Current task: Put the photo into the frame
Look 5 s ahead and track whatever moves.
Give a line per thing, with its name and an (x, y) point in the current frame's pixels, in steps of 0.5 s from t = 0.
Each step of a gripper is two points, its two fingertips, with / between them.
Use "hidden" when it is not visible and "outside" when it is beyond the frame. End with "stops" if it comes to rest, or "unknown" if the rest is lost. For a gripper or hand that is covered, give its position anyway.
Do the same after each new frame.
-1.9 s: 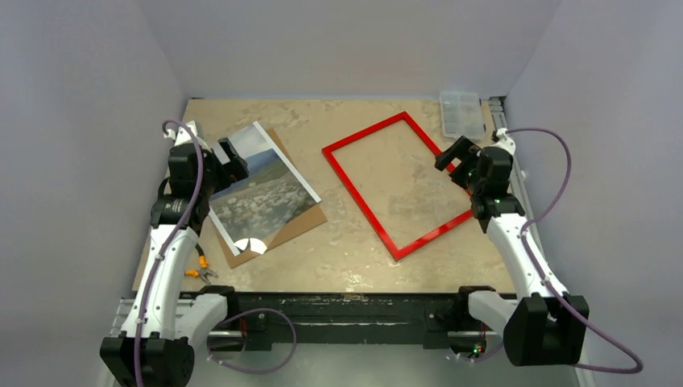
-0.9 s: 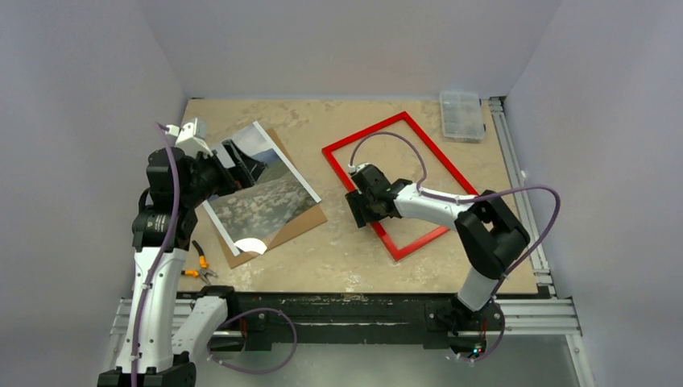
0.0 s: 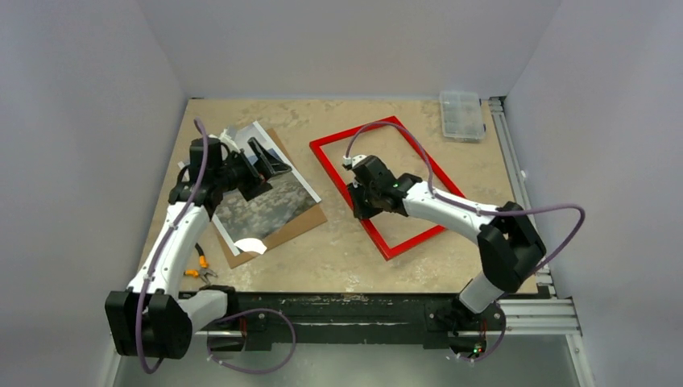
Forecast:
red wooden picture frame: (391, 183) (385, 186) (379, 190) (376, 191) (376, 192) (377, 192) (377, 192) (377, 190) (380, 182) (384, 173) (402, 160)
robot's left gripper: (273, 184)/(290, 168) (302, 183)/(315, 166) (313, 172)/(315, 169) (312, 172)/(314, 169) (310, 175)/(311, 172) (309, 176)/(311, 172) (309, 176)/(310, 172) (310, 173)/(312, 170) (294, 185)/(308, 166) (267, 177)/(287, 159) (267, 179)/(288, 162)
robot's right gripper: (357, 213)/(360, 212) (352, 213)/(355, 212) (357, 222)/(360, 221) (347, 214)/(368, 201) (327, 209)/(352, 190) (327, 224)/(345, 206) (346, 219)/(360, 207) (359, 212)/(362, 208) (365, 208)/(368, 205) (368, 177)/(374, 174) (404, 144)/(410, 143)

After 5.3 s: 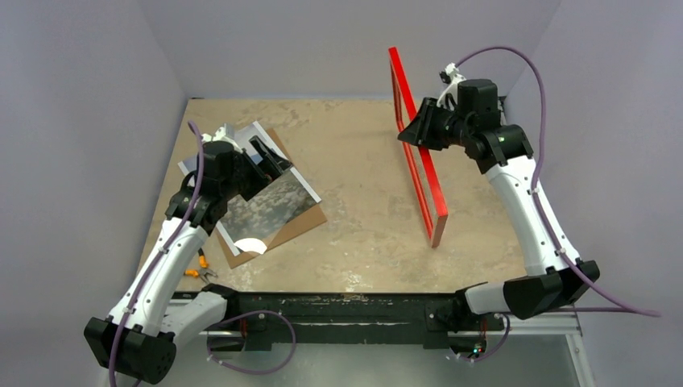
red wooden picture frame: (417, 150) (410, 161) (399, 172) (377, 184) (377, 192) (379, 193) (386, 193) (394, 197) (401, 204) stops
robot's left gripper: (269, 180)/(290, 163) (271, 181)/(292, 165) (274, 182)/(295, 166) (279, 186)/(300, 171) (302, 210)/(325, 200) (314, 220)/(331, 215) (332, 228)/(334, 227) (339, 237)/(341, 236) (343, 242)/(351, 241) (335, 214)/(362, 210) (272, 218)/(296, 206)
robot's right gripper: (401, 135)/(406, 137) (385, 142)/(389, 145) (408, 142)/(412, 145) (420, 176)/(425, 177) (423, 198)/(437, 202) (422, 192)/(442, 198) (420, 184)/(440, 191) (417, 182)/(438, 189) (415, 182)/(435, 189) (402, 185)/(426, 191) (349, 190)/(372, 191)

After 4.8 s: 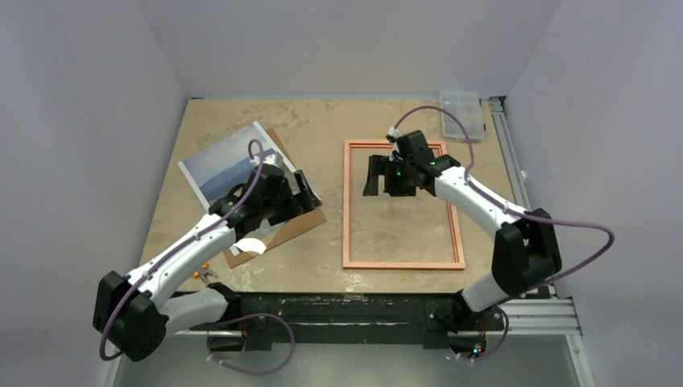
clear plastic sheet: (252, 191) (252, 191) (252, 191) (254, 192) (256, 192) (258, 192) (261, 192) (264, 192) (270, 192) (318, 197) (354, 201)
robot's left gripper: (294, 213)/(319, 203) (249, 230)/(271, 220) (252, 231)/(265, 225) (264, 233)/(277, 228) (268, 233)/(280, 228) (272, 232)/(282, 228) (277, 232)/(287, 228) (281, 233)/(291, 230) (277, 213)/(301, 203) (282, 209)/(305, 198) (284, 219)/(307, 208)
robot's right gripper: (365, 192)/(389, 193) (319, 185)/(340, 186) (305, 184)/(325, 186) (303, 184)/(323, 187) (306, 176)/(322, 183) (303, 168)/(314, 179) (304, 168)/(309, 178) (303, 174)/(304, 175) (312, 176)/(312, 176) (371, 175)/(371, 175) (398, 197)/(415, 210)

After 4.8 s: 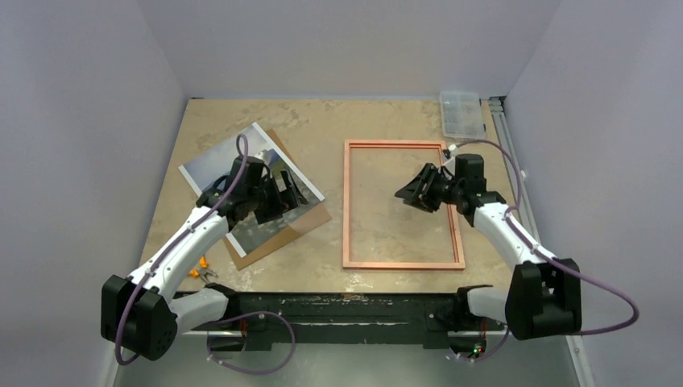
clear plastic sheet: (348, 201) (365, 200) stops
robot's left gripper: (284, 214)/(307, 203) (281, 233)/(303, 220) (286, 247)/(304, 232) (293, 243)/(308, 229) (294, 241)/(308, 228) (302, 219)/(317, 209) (298, 228)/(315, 218) (303, 227)/(318, 218) (304, 228)/(316, 221) (306, 228)/(317, 222) (303, 222)/(318, 214)
robot's right gripper: (396, 193)/(403, 199) (413, 184)/(435, 195) (395, 180)/(413, 190) (374, 171)/(386, 180) (367, 182)/(371, 185) (380, 211)/(392, 217) (394, 202)/(411, 209) (386, 196)/(396, 204) (385, 197)/(391, 204) stops

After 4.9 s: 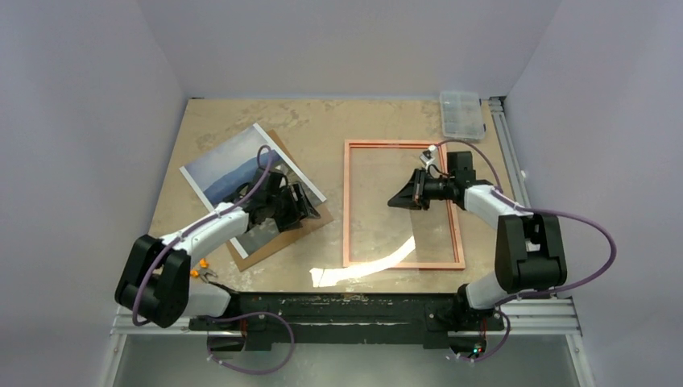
red wooden picture frame: (401, 204) (401, 204) (401, 204) (401, 204) (399, 205) (390, 210) stops
clear plastic sheet: (366, 205) (374, 189) (397, 188) (401, 190) (400, 192) (395, 195) (390, 196) (385, 197) (381, 199) stops
robot's left gripper: (304, 224)/(318, 216) (301, 213)/(319, 203) (327, 220)/(347, 215) (342, 228)/(355, 227) (344, 231)/(347, 231) (334, 239)/(337, 238) (324, 242)/(333, 241) (313, 241)/(330, 236) (325, 244)/(329, 243) stops
robot's right gripper: (388, 203)/(388, 203) (404, 152)/(404, 152) (438, 141)/(438, 141) (445, 145)/(445, 145) (443, 148)/(443, 148) (436, 152)/(436, 152) (431, 152)/(431, 152) (421, 154)/(421, 154) (413, 159)/(413, 159) (408, 161)/(408, 161) (403, 166)/(403, 166)

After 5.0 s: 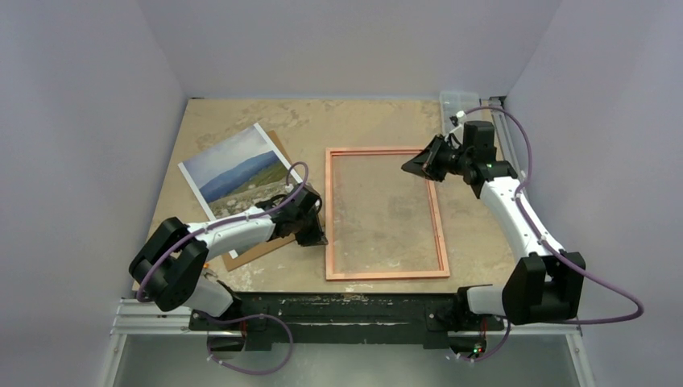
red wooden picture frame: (385, 213) (385, 213) (385, 213) (384, 212) (383, 211) (383, 211) (381, 209) (378, 207) stops
robot's right gripper: (403, 166)/(403, 166) (402, 164)/(402, 164) (402, 162)/(402, 162) (400, 164)/(400, 164) (400, 169)/(400, 169) (401, 177)/(401, 177) (399, 173)/(399, 173) (397, 168)/(397, 168) (394, 159)/(394, 159) stops

